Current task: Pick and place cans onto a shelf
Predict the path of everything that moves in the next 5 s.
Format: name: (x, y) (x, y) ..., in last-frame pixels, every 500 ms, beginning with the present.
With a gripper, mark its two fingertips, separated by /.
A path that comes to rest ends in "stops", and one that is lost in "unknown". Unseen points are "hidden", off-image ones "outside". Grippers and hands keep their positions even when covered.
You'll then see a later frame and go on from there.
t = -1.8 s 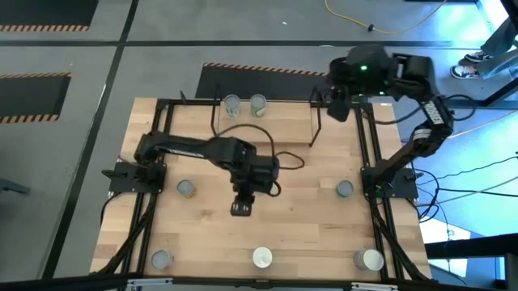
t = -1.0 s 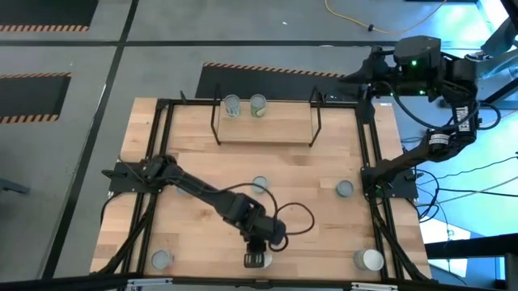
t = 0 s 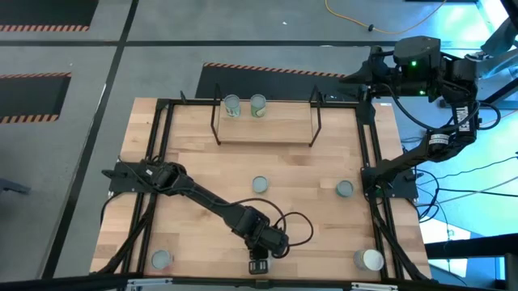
white-lidded can with blue and yellow label: (262, 257) (262, 246) (261, 235) (258, 210) (252, 163) (248, 129) (256, 116) (273, 111) (281, 108) (280, 112) (275, 120)
robot's left gripper: (261, 248)/(261, 253) (262, 248)/(262, 248) (263, 240)/(263, 240) (255, 201)/(255, 201) (246, 148)/(246, 148) (241, 116)/(241, 116) (246, 105)/(246, 105) (268, 99)/(268, 99) (278, 99)/(278, 99) (274, 102)/(274, 102) (271, 110)/(271, 110)

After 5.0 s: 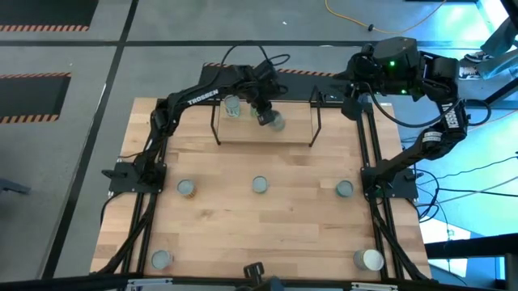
white-lidded can with blue and yellow label: (275, 120) (265, 127) stops
robot's left gripper: (271, 110)/(271, 110) (262, 116)/(262, 116) (260, 120)/(260, 120) (261, 119)/(261, 119) (264, 116)/(265, 117) (266, 109)/(267, 113) (268, 103)/(269, 107) (244, 101)/(245, 106) (220, 92)/(222, 97) (216, 91)/(218, 96) (216, 91)/(218, 96)
robot's right gripper: (330, 86)/(333, 78) (330, 86)/(332, 78) (330, 86)/(333, 78) (330, 86)/(333, 78) (330, 86)/(333, 78) (330, 86)/(333, 78) (329, 87)/(332, 79) (300, 108)/(299, 100) (279, 123)/(277, 117) (271, 133)/(269, 127) (267, 135)/(265, 129)

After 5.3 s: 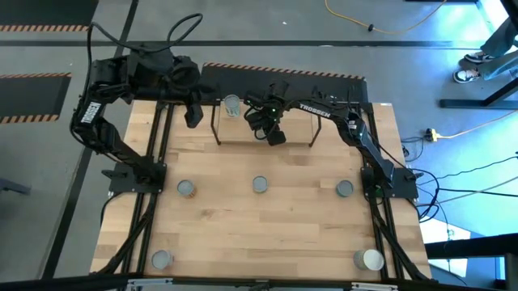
white-lidded can with blue and yellow label: (266, 129) (267, 128) (269, 123) (277, 107) (279, 104) (278, 106) (278, 106) stops
robot's right gripper: (266, 134)/(264, 129) (265, 129)/(265, 129) (270, 126)/(270, 125) (282, 105)/(282, 105) (282, 101)/(282, 101) (280, 103)/(280, 103) (280, 103)/(280, 103) (280, 103)/(280, 103) (283, 107)/(283, 107) stops

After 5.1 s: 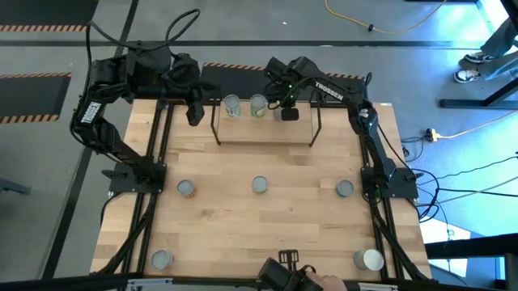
robot's left gripper: (218, 88)/(220, 93) (218, 88)/(220, 93) (218, 88)/(220, 93) (218, 88)/(220, 93) (218, 88)/(220, 93) (218, 88)/(220, 93) (218, 88)/(220, 93) (213, 102)/(215, 106) (211, 114)/(211, 119) (214, 119)/(215, 123) (218, 120)/(219, 124)
robot's right gripper: (283, 107)/(283, 107) (282, 109)/(282, 108) (283, 105)/(283, 105) (283, 106)/(283, 105) (283, 107)/(283, 106) (283, 107)/(283, 106) (283, 106)/(283, 105) (295, 101)/(295, 101) (310, 112)/(310, 111) (331, 130)/(331, 130) (350, 171)/(350, 170)

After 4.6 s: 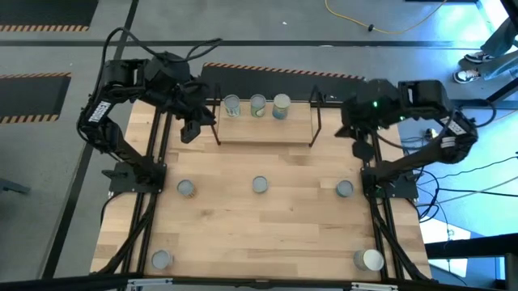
white-lidded can with pale label: (368, 259) (368, 259) (368, 259) (368, 259) (368, 259) (368, 259) (368, 259) (368, 260) (366, 263) (360, 254) (350, 233)
robot's left gripper: (215, 119)/(216, 123) (219, 120)/(220, 124) (224, 123)/(225, 127) stops
robot's right gripper: (336, 138)/(336, 137) (353, 180)/(353, 179) (362, 198)/(361, 195) (380, 222)/(378, 219) (372, 244)/(370, 241) (374, 251)/(372, 247) (373, 250)/(371, 247) (372, 254)/(370, 251) (366, 251)/(366, 251) (360, 242)/(360, 242) (356, 232)/(356, 232)

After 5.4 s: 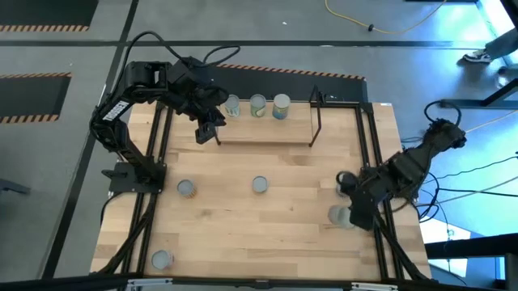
white-lidded can with pale label: (342, 217) (321, 175) (302, 130) (302, 119) (302, 107) (302, 105) (300, 109) stops
robot's right gripper: (351, 209)/(351, 209) (329, 170)/(329, 170) (311, 126)/(311, 126) (307, 106)/(307, 106) (306, 101)/(306, 101) (307, 99)/(307, 99) (304, 103)/(304, 103) (305, 103)/(305, 102) (306, 101)/(307, 101) (307, 102)/(307, 101) (301, 103)/(301, 103)

